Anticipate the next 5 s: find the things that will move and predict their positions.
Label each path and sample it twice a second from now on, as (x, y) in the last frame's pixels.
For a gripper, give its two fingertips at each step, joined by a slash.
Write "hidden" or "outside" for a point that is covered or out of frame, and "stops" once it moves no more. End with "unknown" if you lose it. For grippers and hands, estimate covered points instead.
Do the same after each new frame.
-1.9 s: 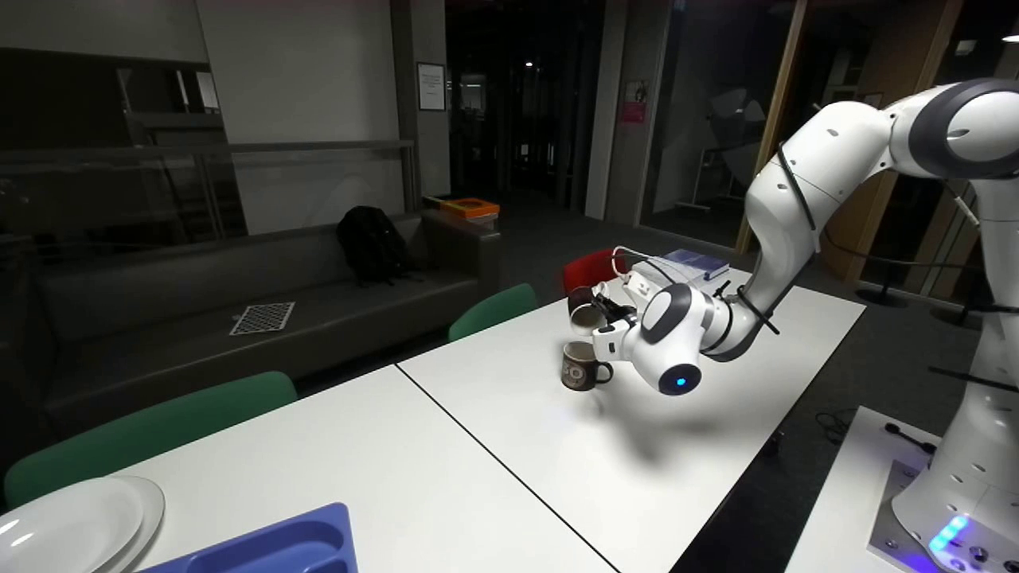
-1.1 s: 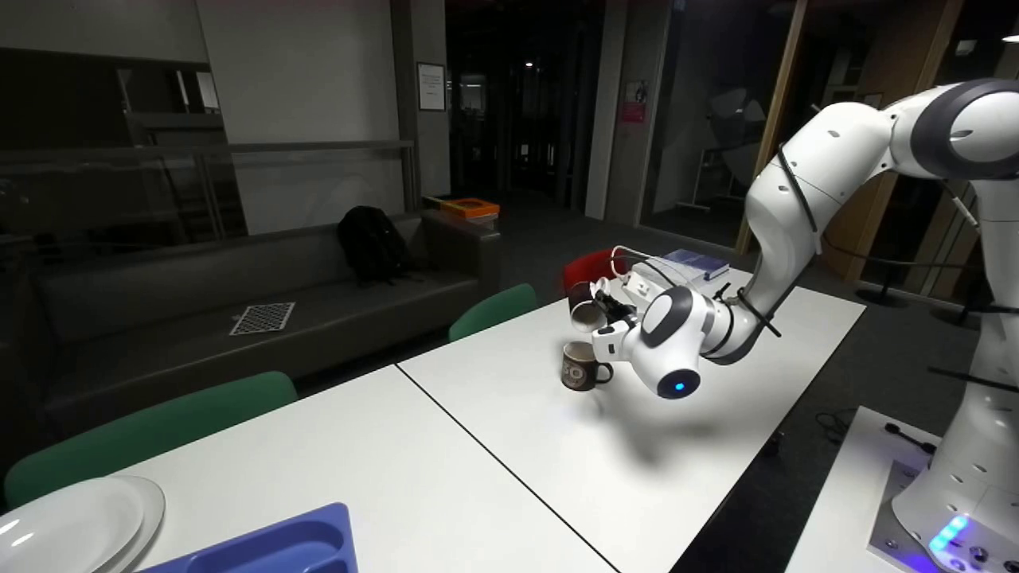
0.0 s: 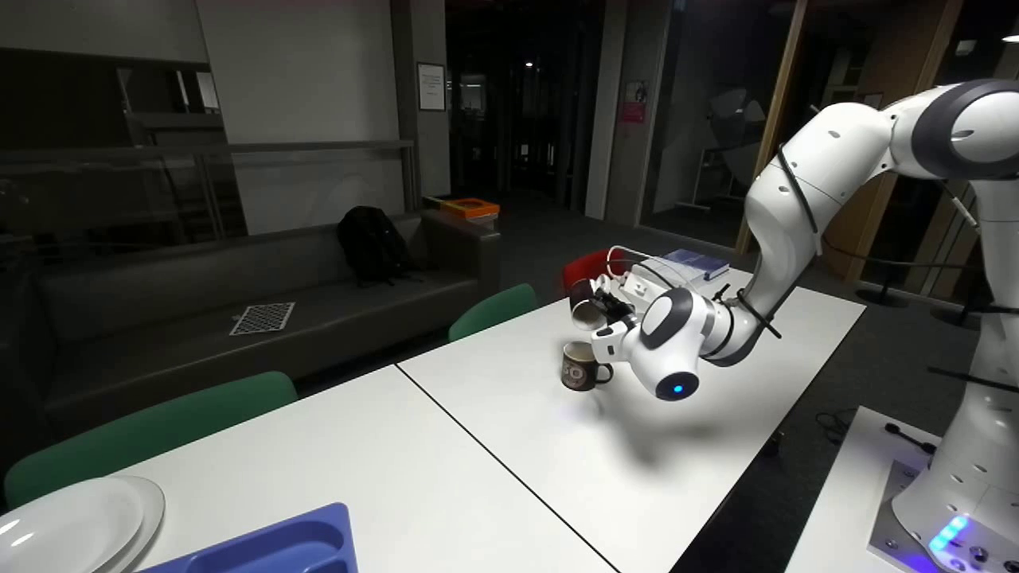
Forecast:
gripper: (597, 292)/(603, 295) (597, 291)/(603, 293) (598, 288)/(604, 291) (600, 285)/(606, 288) (599, 284)/(606, 287) (601, 279)/(607, 282) stops

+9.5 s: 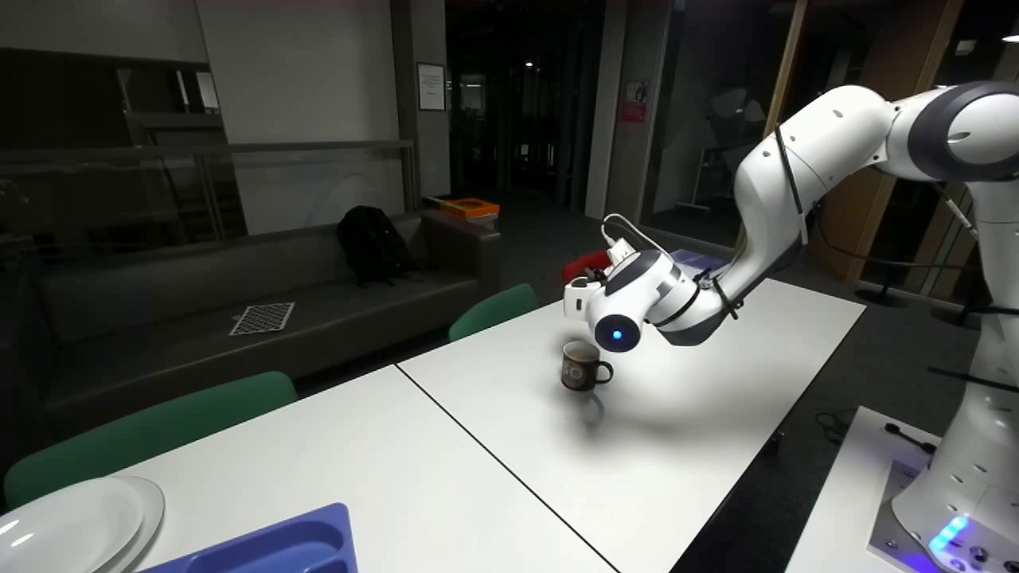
black mug with white handle: (588, 288) (581, 286) (581, 286) (588, 288) (596, 290) (601, 299) (608, 315) (629, 336) (650, 357) stops
gripper: (599, 275)/(604, 280) (596, 275)/(600, 281) (598, 278)/(601, 285) (604, 279)/(605, 286) (614, 285)/(614, 292) (621, 296)/(621, 303) (629, 311)/(630, 318) (645, 328)/(647, 334) (670, 349)/(673, 355) stops

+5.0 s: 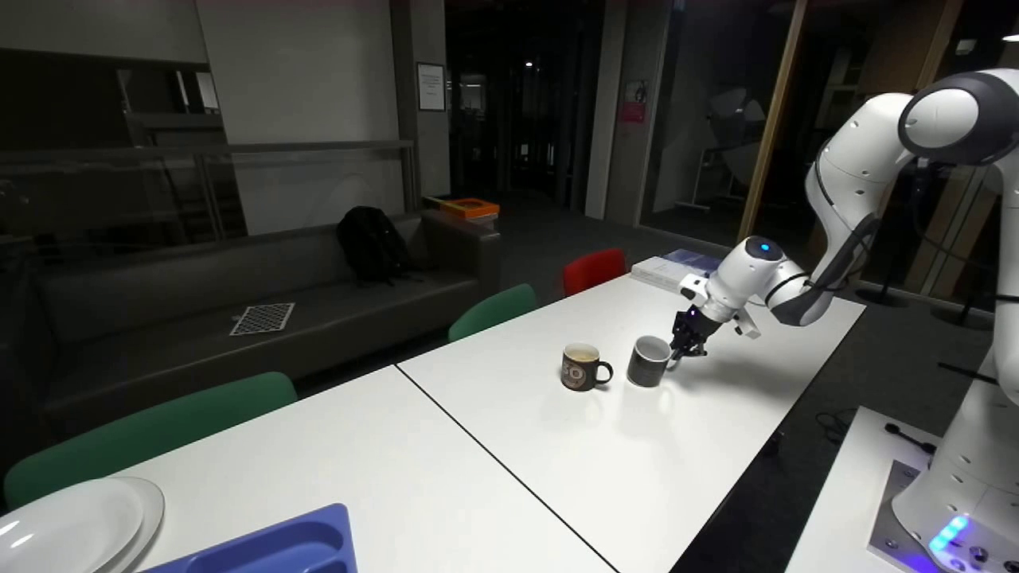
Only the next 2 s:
gripper: (669, 353)/(672, 359) (669, 353)/(673, 362) (669, 355)/(680, 380) (675, 358)/(689, 386) (693, 352)/(704, 381)

